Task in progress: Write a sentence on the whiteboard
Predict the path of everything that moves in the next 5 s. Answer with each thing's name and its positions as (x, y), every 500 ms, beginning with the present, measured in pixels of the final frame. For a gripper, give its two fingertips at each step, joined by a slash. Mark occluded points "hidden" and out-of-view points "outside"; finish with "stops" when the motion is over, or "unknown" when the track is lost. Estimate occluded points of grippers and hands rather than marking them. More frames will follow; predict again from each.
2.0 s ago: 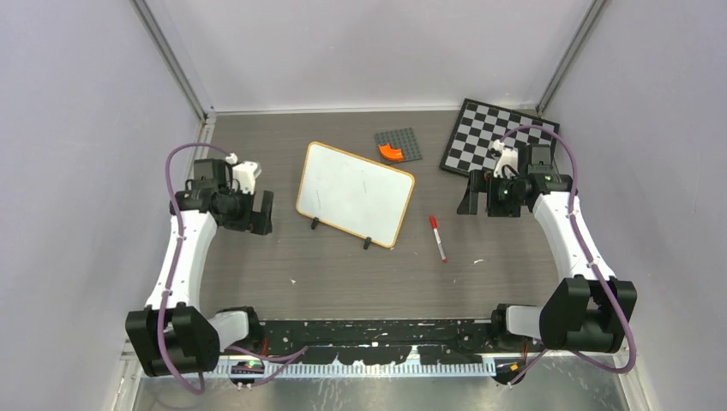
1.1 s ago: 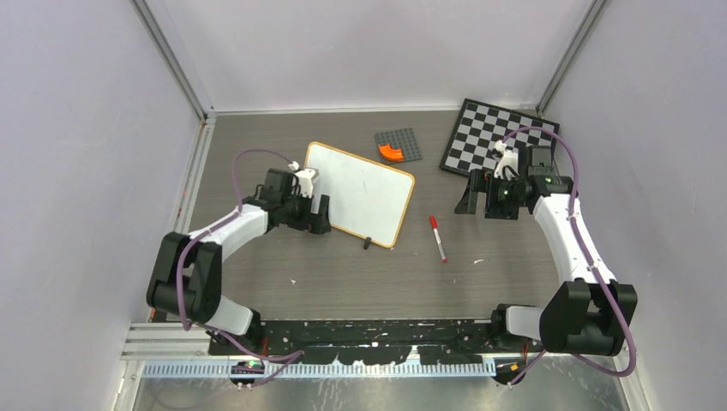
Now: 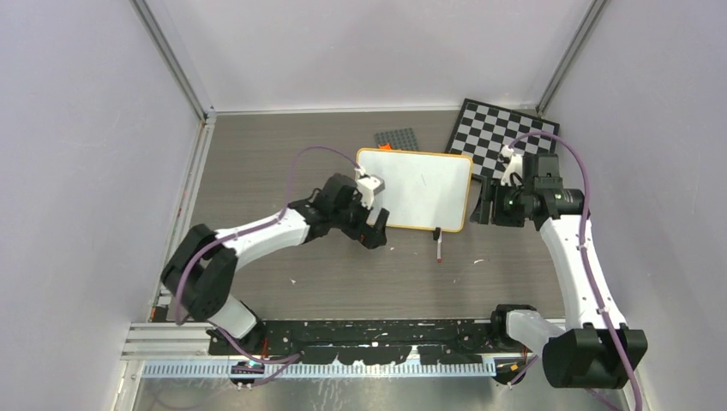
yellow-framed whiteboard: (412, 190) (412, 190) (412, 190) (412, 188) (402, 187) (380, 200) (371, 220) (376, 227) (382, 236) stops
robot's left gripper: (361, 223)/(385, 239) (303, 188)/(332, 189) (295, 187)/(324, 184) (294, 186)/(322, 183) (291, 186)/(320, 182) (257, 176)/(285, 166) (248, 171)/(276, 161) (250, 174)/(278, 162) (254, 176)/(280, 164) stops
robot's right gripper: (471, 219)/(491, 221) (440, 230)/(459, 233) (435, 232)/(447, 234) (434, 230)/(442, 231) (429, 225)/(434, 225) (413, 238)/(418, 237) (412, 253)/(416, 252) (416, 263)/(423, 261) (411, 267)/(430, 261) (433, 209)/(449, 210) (449, 217)/(464, 220)

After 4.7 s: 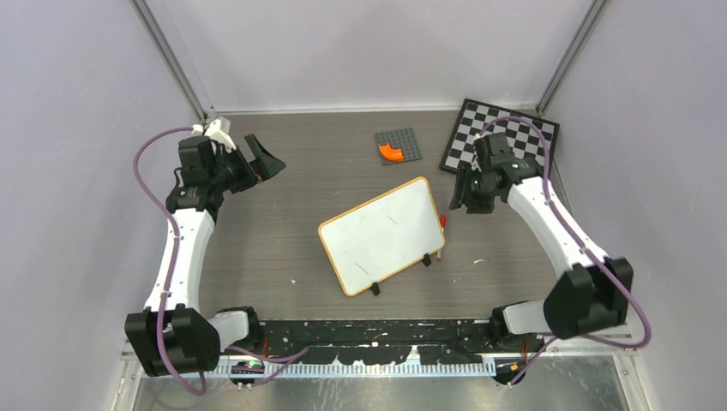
white marker pen: (441, 238) (441, 238) (442, 237) (460, 226) (430, 212) (406, 211) (397, 214) (394, 214) (399, 213) (374, 177) (370, 156)
red marker cap: (443, 221) (443, 221) (446, 222) (463, 210) (421, 192) (387, 192) (377, 198) (374, 199) (377, 200) (352, 169) (346, 152)
robot's left gripper: (257, 175)/(283, 163) (257, 175)/(283, 163) (257, 176)/(283, 164) (257, 177)/(283, 166) (271, 147)/(292, 146) (335, 175)/(343, 174) (360, 185)/(365, 184) (370, 196)/(374, 195) (375, 196)/(376, 196) (341, 163)/(342, 163) (338, 147)/(338, 147)
robot's right gripper: (451, 208)/(467, 211) (445, 220)/(459, 223) (441, 224)/(452, 226) (461, 216)/(464, 217) (440, 156)/(442, 156) (387, 201)/(388, 198) (379, 204)/(380, 201) (376, 202)/(377, 199) (378, 204)/(380, 200) (383, 174)/(404, 157) (377, 144)/(384, 154)

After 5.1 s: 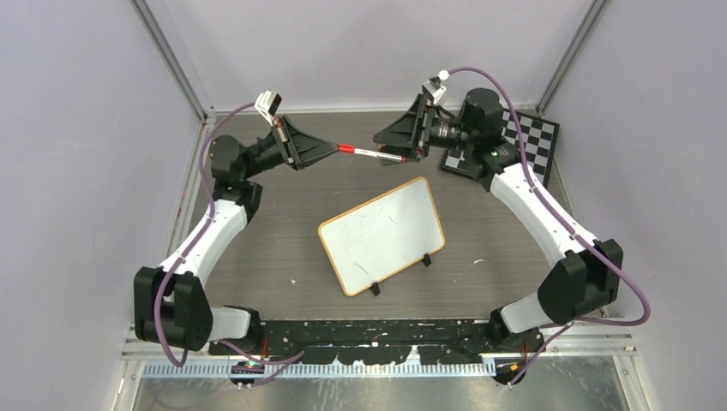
white marker pen: (370, 152) (370, 152) (368, 145) (368, 143) (368, 144) (373, 152) (372, 157) (371, 157) (397, 142) (421, 148) (431, 183)
red marker cap: (345, 149) (344, 147) (342, 142) (342, 140) (342, 142) (342, 151) hidden hidden hidden (287, 149) hidden
robot's left gripper: (338, 145)/(337, 145) (337, 143)/(336, 142) (334, 138)/(333, 137) (335, 137)/(335, 137) (336, 142)/(335, 141) (340, 154)/(340, 150) (346, 157)/(346, 157) (347, 157)/(347, 156) (319, 149)/(319, 147) (278, 154)/(281, 154) (269, 221)/(272, 222)
robot's right gripper: (373, 140)/(378, 150) (364, 135)/(366, 148) (363, 142)/(365, 151) (360, 145)/(361, 150) (361, 150)/(361, 151) (359, 158)/(360, 159) (357, 162)/(359, 165) (358, 160)/(359, 162) (378, 145)/(379, 146) (418, 153)/(420, 154) (428, 187)/(430, 187)

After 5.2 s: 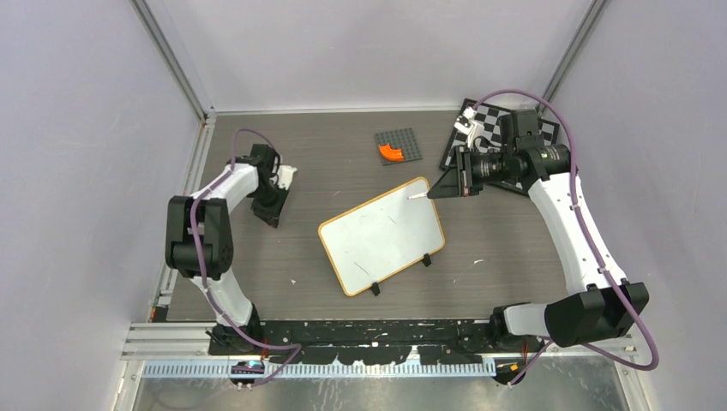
white marker pen: (434, 192) (430, 204) (421, 212) (414, 211) (412, 212) (412, 215) (411, 221) (397, 228) (382, 231) (383, 238) (384, 241)
robot's left gripper: (272, 224)/(275, 225) (274, 228)/(280, 230) (271, 225)/(292, 235) (302, 188)/(314, 193) (349, 207)/(356, 209) (364, 214)/(365, 215) (369, 216)/(372, 218) (319, 208)/(328, 212) (327, 217)/(334, 220) (337, 217)/(343, 219) (342, 222)/(347, 224)
robot's right gripper: (429, 195)/(431, 195) (427, 207)/(429, 206) (417, 218)/(419, 216) (408, 214)/(410, 212) (409, 215)/(411, 212) (409, 217)/(411, 215) (408, 224)/(410, 221) (393, 231)/(395, 228) (377, 233)/(379, 231) (377, 242)/(379, 239) (378, 245)/(380, 242)

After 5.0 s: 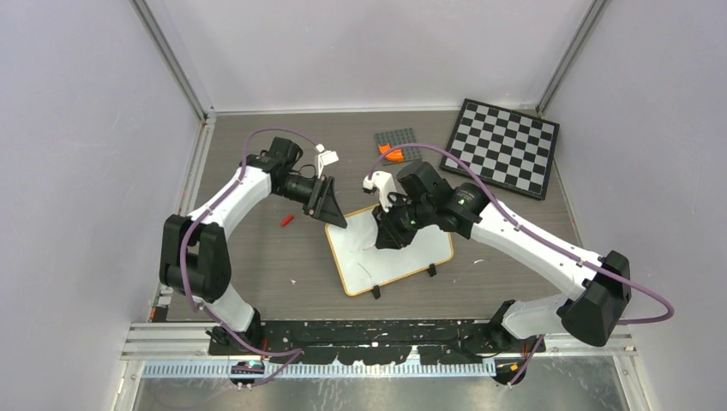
white marker pen: (384, 241) (375, 229) (368, 225) (363, 224) (365, 224) (371, 225) (371, 227) (368, 226) (365, 223) (361, 225) (360, 233)
robot's right gripper: (377, 245)/(380, 242) (370, 232)/(372, 229) (362, 226)/(364, 223) (356, 225)/(359, 222) (355, 226)/(358, 223) (365, 227)/(368, 224) (366, 231)/(368, 228) (362, 228)/(364, 225) (360, 225)/(363, 222) (356, 226)/(359, 223) (354, 234)/(356, 231)

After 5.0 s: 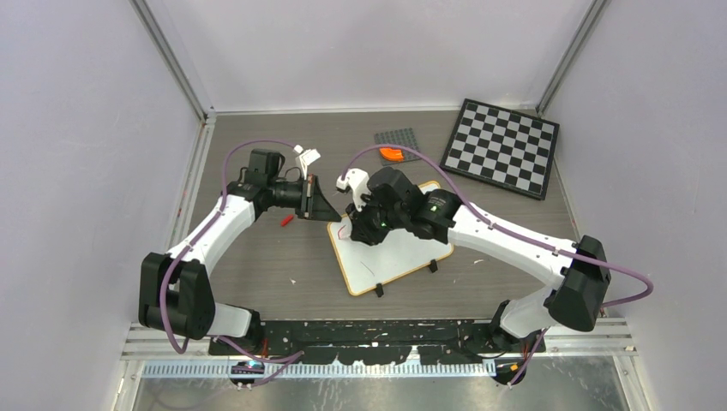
white marker pen: (360, 233) (367, 236) (369, 232) (370, 228) (368, 232) (371, 236) (371, 230) (373, 227) stops
robot's right gripper: (354, 235)/(356, 232) (361, 239)/(363, 236) (366, 236)/(368, 233) (364, 231)/(367, 228) (362, 235)/(364, 231) (365, 239)/(367, 235) (369, 233)/(371, 229) (364, 230)/(367, 226) (367, 228)/(369, 225) (370, 226)/(373, 223) (373, 226)/(375, 223)

